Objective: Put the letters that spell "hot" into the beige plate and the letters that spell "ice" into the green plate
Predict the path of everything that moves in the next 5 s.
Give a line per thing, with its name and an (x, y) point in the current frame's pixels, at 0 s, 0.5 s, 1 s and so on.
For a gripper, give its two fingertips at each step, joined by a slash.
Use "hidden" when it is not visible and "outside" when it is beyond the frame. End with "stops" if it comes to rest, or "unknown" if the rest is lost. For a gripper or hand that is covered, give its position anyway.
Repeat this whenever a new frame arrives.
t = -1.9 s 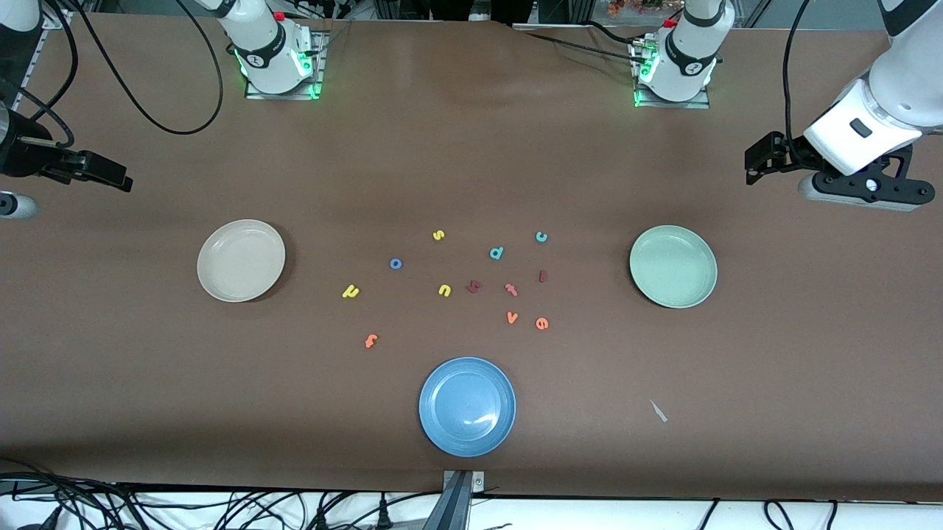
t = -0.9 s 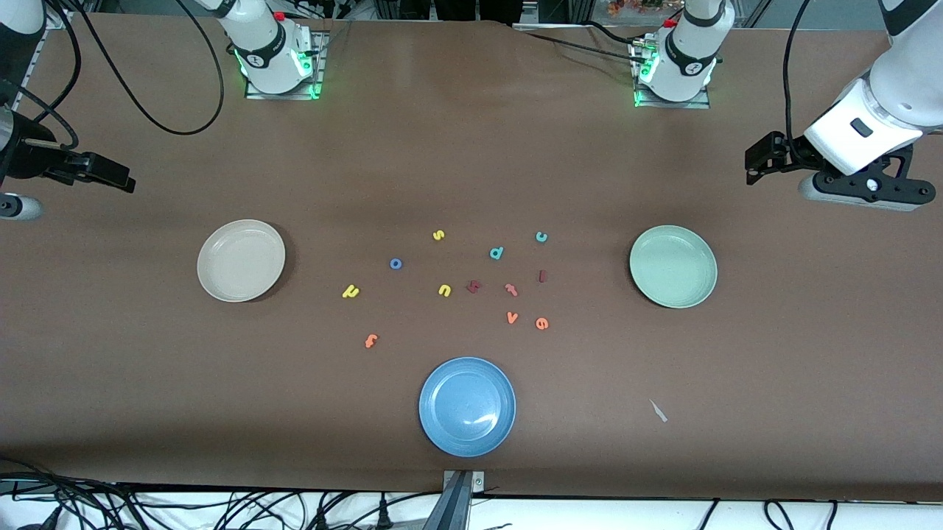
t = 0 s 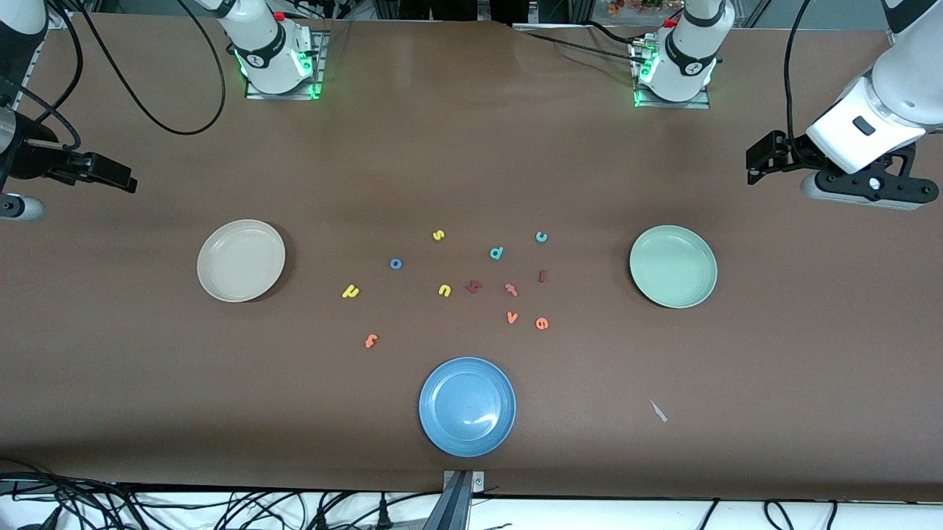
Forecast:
robot's left gripper: (751, 178)/(812, 186) (751, 178)/(812, 186) (752, 179)/(812, 186) (753, 179)/(814, 186) (750, 182)/(810, 189) (679, 219)/(729, 231) (621, 245)/(667, 261) (561, 265)/(603, 276) (552, 294)/(591, 301) (541, 314)/(579, 318) (532, 318)/(565, 321)
robot's right gripper: (79, 180)/(133, 187) (78, 182)/(132, 189) (78, 182)/(132, 189) (86, 186)/(139, 194) (144, 201)/(191, 213) (238, 237)/(278, 257) (321, 274)/(350, 299) (330, 285)/(355, 310) (336, 280)/(361, 303) (342, 286)/(356, 300) (347, 290)/(353, 297)

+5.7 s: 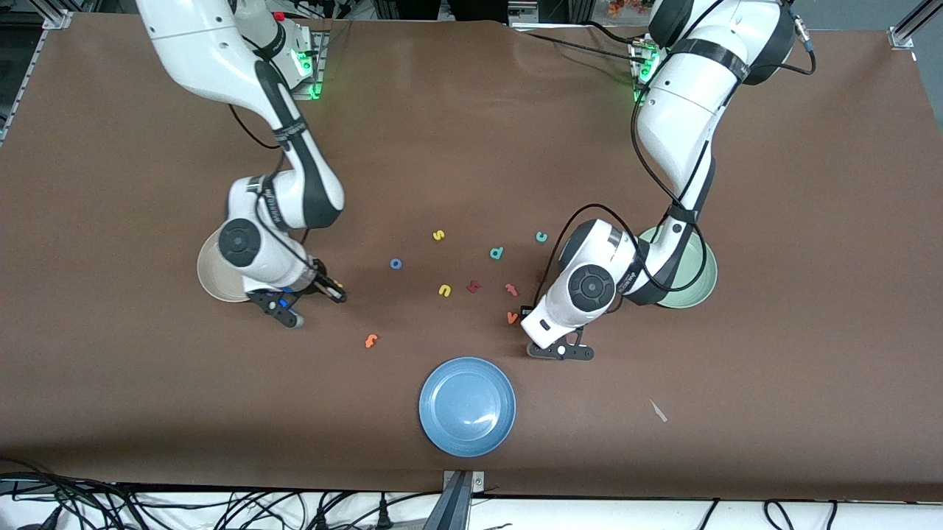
yellow letter h: (336, 289) hidden hidden hidden hidden (264, 262) stops
orange letter t: (370, 340) (370, 340) (370, 340) (370, 340) (370, 340) (370, 340) (370, 340) (370, 340) (370, 340) (355, 331) (308, 305)
robot's left gripper: (534, 320)/(553, 322) (538, 321)/(550, 322) (550, 321)/(561, 323) (612, 296)/(624, 299) (654, 267)/(665, 271) (661, 267)/(671, 271) (650, 265)/(672, 273) (629, 245)/(669, 266) (565, 231)/(602, 254) (536, 252)/(573, 266) (535, 267)/(556, 275)
robot's right gripper: (329, 287)/(337, 293) (258, 261)/(268, 264) (244, 258)/(269, 267) (283, 279)/(314, 299) (318, 300)/(349, 322) (342, 316)/(374, 336) (347, 321)/(379, 339) (351, 323)/(381, 339) (360, 329)/(377, 339) (367, 334)/(372, 336) (337, 320)/(342, 322)

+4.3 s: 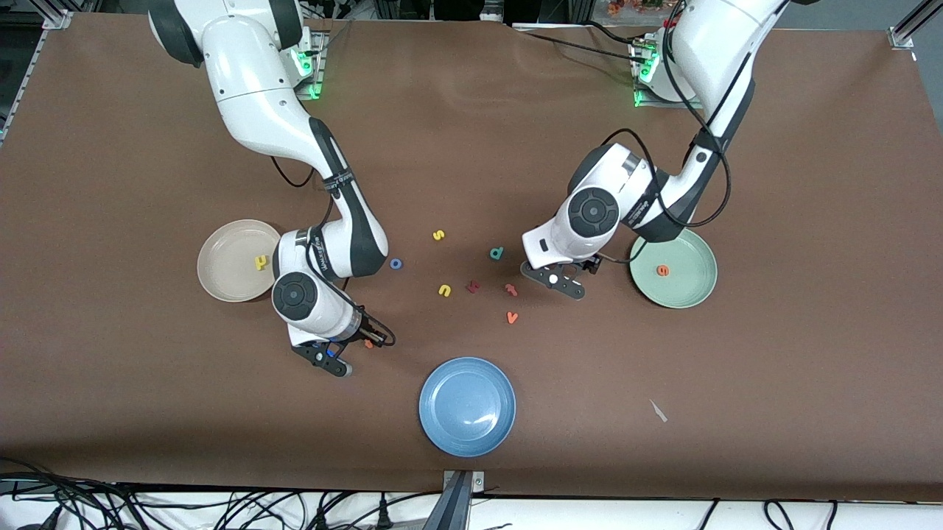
orange letter t: (370, 340) (323, 314) (277, 287) (250, 272) stops
robot's left gripper: (541, 247)/(577, 264) (534, 263)/(560, 272) (536, 271)/(554, 277) (536, 271)/(552, 276) (539, 276)/(546, 278) (552, 282)/(555, 283) (629, 282)/(632, 283) (696, 271)/(699, 272) (687, 253)/(691, 255) (678, 250)/(706, 266) (608, 240)/(646, 255)
robot's right gripper: (367, 334)/(372, 336) (357, 325)/(363, 328) (277, 295)/(283, 296) (242, 260)/(248, 260) (258, 253)/(285, 260) (332, 250)/(368, 262) (356, 256)/(392, 265) (371, 261)/(408, 269) (379, 258)/(414, 266) (378, 261)/(408, 268) (382, 261)/(406, 267)

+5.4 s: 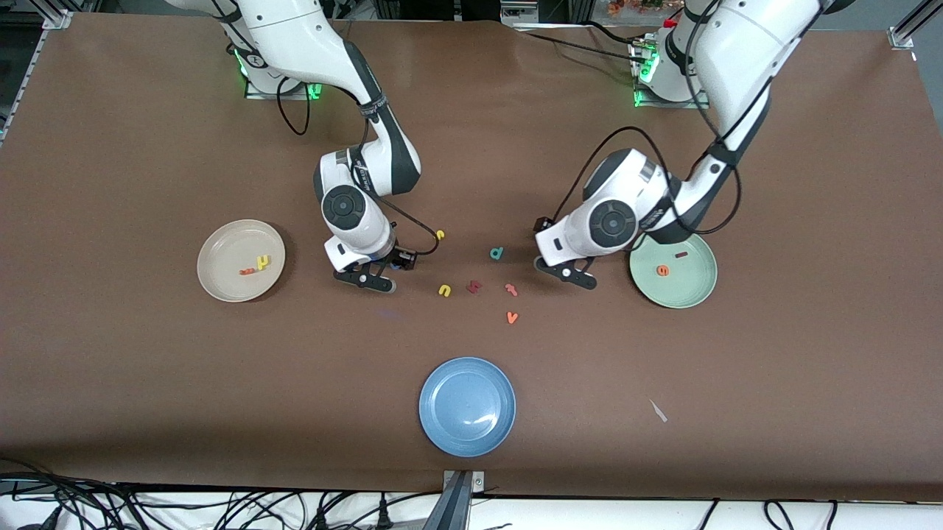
robot's left gripper: (546, 232)/(582, 246) (534, 233)/(564, 246) (525, 228)/(551, 238) (529, 230)/(552, 238) (536, 233)/(545, 236) (546, 236)/(555, 239) (602, 250)/(612, 254) (656, 257)/(665, 261) (645, 245)/(660, 252) (658, 236)/(697, 254) (671, 194)/(715, 218)
robot's right gripper: (383, 261)/(405, 267) (385, 262)/(402, 266) (388, 262)/(401, 265) (390, 262)/(401, 265) (336, 274)/(347, 276) (275, 266)/(287, 268) (246, 262)/(262, 266) (236, 264)/(274, 274) (240, 265)/(279, 277) (241, 271)/(281, 282) (174, 251)/(220, 260)

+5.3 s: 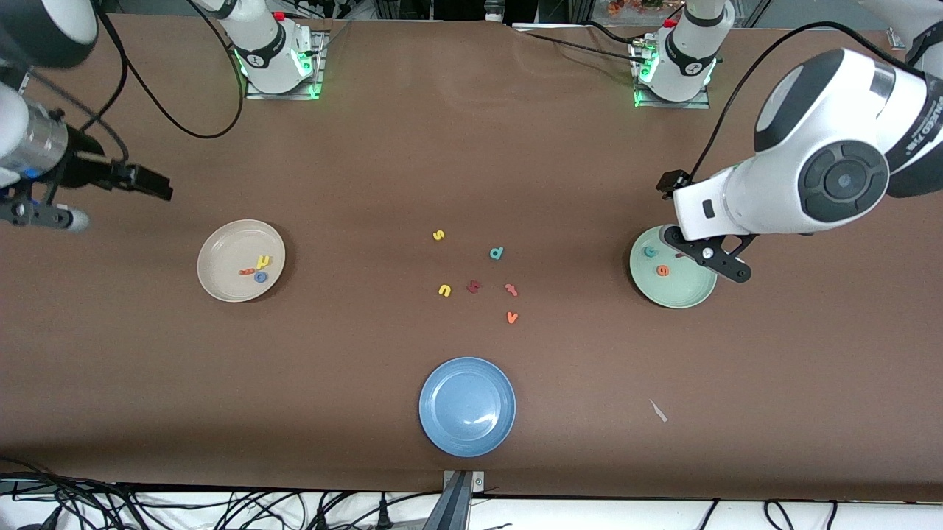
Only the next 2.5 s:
robot's left gripper: (669, 194)/(716, 220) (705, 204)/(759, 224) (728, 199)/(785, 211) (736, 208)/(793, 212) (747, 196)/(804, 199) (744, 176)/(802, 182)
robot's right gripper: (115, 186)/(168, 195) (102, 154)/(159, 162) (74, 160)/(131, 171) (85, 166)/(142, 176) (93, 172)/(149, 182) (95, 173)/(151, 182)

